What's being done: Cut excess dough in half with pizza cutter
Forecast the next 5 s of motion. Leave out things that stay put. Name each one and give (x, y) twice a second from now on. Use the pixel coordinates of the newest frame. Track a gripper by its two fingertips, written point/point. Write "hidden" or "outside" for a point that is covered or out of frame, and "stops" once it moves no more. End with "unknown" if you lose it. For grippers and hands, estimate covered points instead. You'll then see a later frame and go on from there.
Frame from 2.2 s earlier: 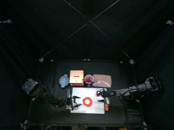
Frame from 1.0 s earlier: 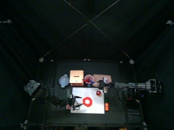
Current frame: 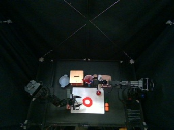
pizza cutter with blue handle and red wheel: (90, 81) (90, 80) (91, 80) (93, 86) (95, 92) (92, 94) (89, 95) (88, 96) (86, 98) (86, 100) (86, 100)
left gripper: (82, 97)/(83, 103) (82, 97)/(83, 103) (82, 97)/(82, 103) (83, 94)/(84, 100) (85, 92)/(86, 98) (86, 92)/(87, 97) (87, 92)/(88, 97) (87, 95)/(87, 97) (85, 98)/(85, 99) (85, 99)/(85, 100) (85, 100)/(85, 101)
right gripper: (91, 79)/(91, 84) (90, 80)/(90, 81) (92, 79)/(92, 80) (94, 85)/(94, 86) (96, 91)/(96, 92) (94, 92)/(94, 94) (91, 93)/(92, 95) (90, 94)/(90, 96) (89, 97)/(89, 98) (89, 98)/(89, 100) (89, 99)/(90, 100)

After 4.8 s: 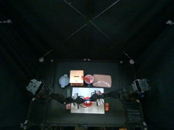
pizza cutter with blue handle and red wheel: (86, 100) (86, 100) (87, 100) (89, 100) (91, 100) (94, 100) (96, 100) (99, 100) (100, 100) (100, 101) (101, 103)
left gripper: (85, 100)/(85, 101) (86, 99)/(86, 100) (86, 99)/(86, 100) (88, 99)/(88, 101) (91, 100)/(91, 101) (94, 100)/(94, 101) (96, 100)/(96, 101) (99, 100)/(99, 101) (100, 100)/(100, 101) (98, 97)/(98, 102) (95, 94)/(96, 100)
right gripper: (89, 99)/(89, 100) (90, 99)/(90, 100) (90, 99)/(90, 100) (92, 99)/(92, 100) (95, 99)/(95, 100) (97, 99)/(97, 100) (100, 99)/(100, 100) (103, 99)/(103, 100) (105, 99)/(105, 100) (105, 100)/(105, 101) (106, 102)/(106, 104)

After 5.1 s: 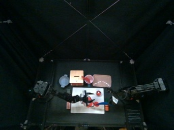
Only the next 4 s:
pizza cutter with blue handle and red wheel: (101, 104) (104, 100) (104, 99) (104, 99) (103, 99) (102, 100) (100, 102) (99, 104) (99, 104)
left gripper: (95, 94)/(95, 99) (91, 94)/(92, 100) (91, 95)/(92, 101) (91, 95)/(91, 101) (91, 95)/(91, 101) (90, 95)/(91, 101) (90, 95)/(91, 100) stops
right gripper: (107, 103)/(106, 104) (108, 101)/(108, 102) (108, 100)/(108, 102) (108, 100)/(108, 102) (108, 100)/(107, 102) (106, 101)/(105, 103) (103, 105)/(102, 107) (102, 105)/(101, 108) (101, 102)/(101, 105)

